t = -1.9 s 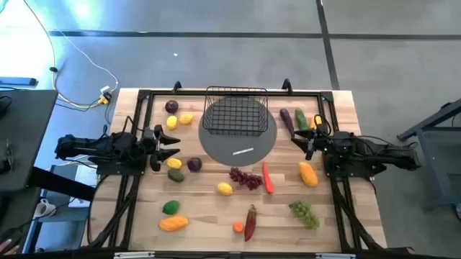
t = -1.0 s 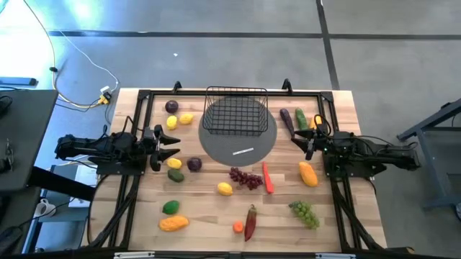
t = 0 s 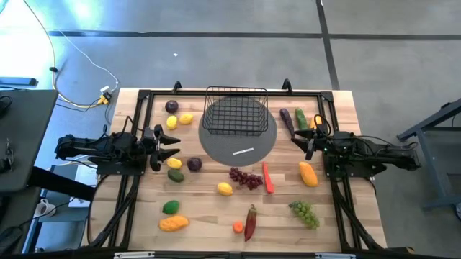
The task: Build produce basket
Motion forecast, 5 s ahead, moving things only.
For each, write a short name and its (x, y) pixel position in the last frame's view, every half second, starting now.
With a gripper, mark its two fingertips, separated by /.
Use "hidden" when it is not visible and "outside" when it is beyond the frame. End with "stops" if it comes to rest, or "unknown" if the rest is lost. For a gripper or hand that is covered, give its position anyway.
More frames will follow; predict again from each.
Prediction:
robot's left gripper: (181, 142)/(180, 150) (181, 142)/(180, 150) (181, 142)/(180, 150) (180, 138)/(181, 146) (180, 139)/(180, 146) (178, 139)/(177, 146) (181, 141)/(182, 149) (187, 145)/(190, 159) (190, 151)/(193, 168) (193, 155)/(194, 172) (195, 156)/(196, 173)

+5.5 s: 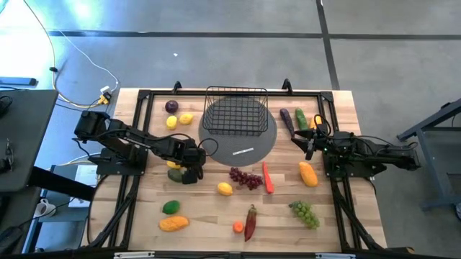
dark purple plum: hidden (203, 153) (214, 129) (218, 112) (219, 105) (219, 106) hidden hidden hidden (217, 111) (217, 111)
robot's left gripper: (196, 159)/(197, 170) (203, 153)/(204, 164) (217, 123)/(220, 135) (214, 93)/(220, 103) (217, 101)/(224, 109) (216, 98)/(223, 106) (215, 99)/(222, 107) (214, 97)/(223, 108) (216, 96)/(224, 108) (214, 106)/(220, 120) (217, 125)/(223, 139)

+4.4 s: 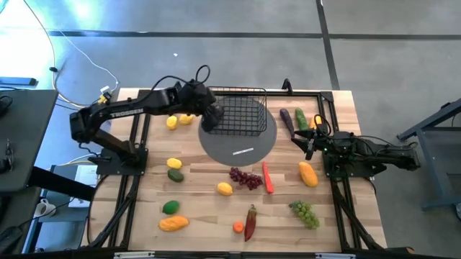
robot's left gripper: (214, 103)/(221, 117) (216, 123)/(221, 137) (219, 133)/(226, 144) (219, 139)/(227, 150) stops
robot's right gripper: (291, 138)/(294, 133) (291, 138)/(294, 133) (291, 138)/(294, 133) (291, 136)/(293, 133) (293, 137)/(292, 134) (298, 139)/(301, 138) (301, 155)/(308, 153) (302, 166)/(310, 162) (300, 169)/(308, 165) (300, 171)/(309, 166) (302, 174)/(310, 169)

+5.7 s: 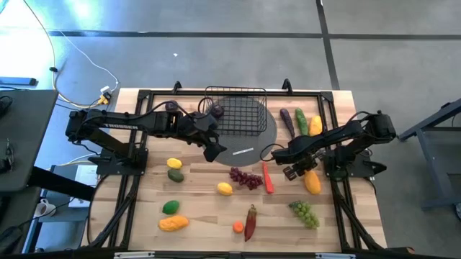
orange papaya: (312, 181) (296, 175) (281, 168) (267, 150) (257, 118) (253, 101) (252, 103) (251, 108) (249, 110) (248, 113) (249, 115)
robot's left gripper: (219, 136)/(226, 148) (219, 131)/(225, 143) (212, 112)/(218, 125) (202, 107)/(209, 120) (200, 107)/(208, 119) (200, 107)/(209, 118) (200, 107)/(208, 118) (198, 109)/(207, 120) (193, 112)/(202, 123) (188, 110)/(194, 124) (184, 108)/(187, 123)
robot's right gripper: (304, 173)/(308, 171) (294, 170)/(297, 168) (275, 160)/(278, 158) (259, 139)/(262, 137) (249, 106)/(252, 104) (250, 88)/(252, 86) (248, 97)/(251, 94) (248, 101)/(251, 98) (247, 102)/(253, 97) (245, 96)/(252, 90) (244, 85)/(250, 80)

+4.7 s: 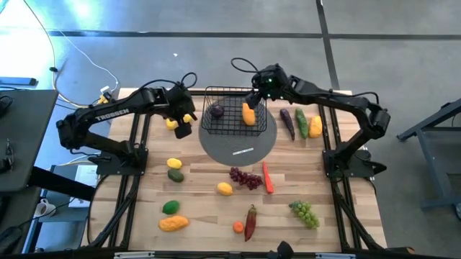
yellow lemon: (187, 119) (187, 119) (187, 119) (187, 119) (187, 119) (187, 119) (186, 117) (185, 109) (187, 99) (198, 89) (210, 85)
robot's left gripper: (185, 111)/(190, 125) (182, 107)/(185, 122) (184, 106)/(186, 120) (185, 110)/(187, 123) (185, 113)/(187, 126) (185, 116)/(187, 125) (185, 116)/(186, 123) (184, 108)/(187, 114) (186, 95)/(190, 102) (198, 87)/(202, 94) (211, 83)/(216, 89)
robot's right gripper: (245, 92)/(251, 86) (243, 83)/(250, 77) (243, 83)/(249, 77) (243, 83)/(249, 77) (243, 83)/(249, 77) (243, 83)/(250, 77) (242, 83)/(249, 78) (242, 83)/(249, 78) (242, 83)/(249, 78) (245, 79)/(252, 74) (249, 75)/(257, 70)

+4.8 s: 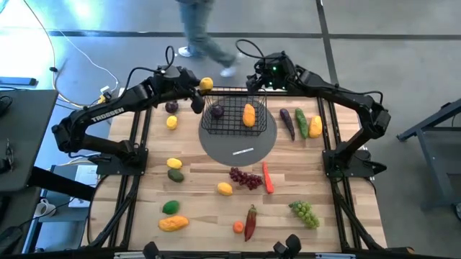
yellow lemon: (205, 84) (218, 86) (228, 94) (230, 104) (229, 105) (230, 106) (233, 112) stops
robot's left gripper: (206, 83)/(210, 89) (218, 84)/(223, 91) (228, 94)/(232, 100) (230, 104)/(233, 109) (228, 104)/(232, 110) (229, 105)/(233, 111) (227, 98)/(233, 106) (228, 89)/(232, 99) (214, 87)/(219, 97) (206, 89)/(211, 100) (203, 103)/(206, 113)
robot's right gripper: (247, 77)/(255, 72) (253, 70)/(261, 66) (255, 68)/(263, 64) (256, 70)/(264, 66) (256, 71)/(264, 67) (256, 71)/(264, 68) (256, 72)/(265, 69) (259, 77)/(267, 74) (261, 103)/(270, 101) (259, 125)/(267, 122) (273, 140)/(281, 135)

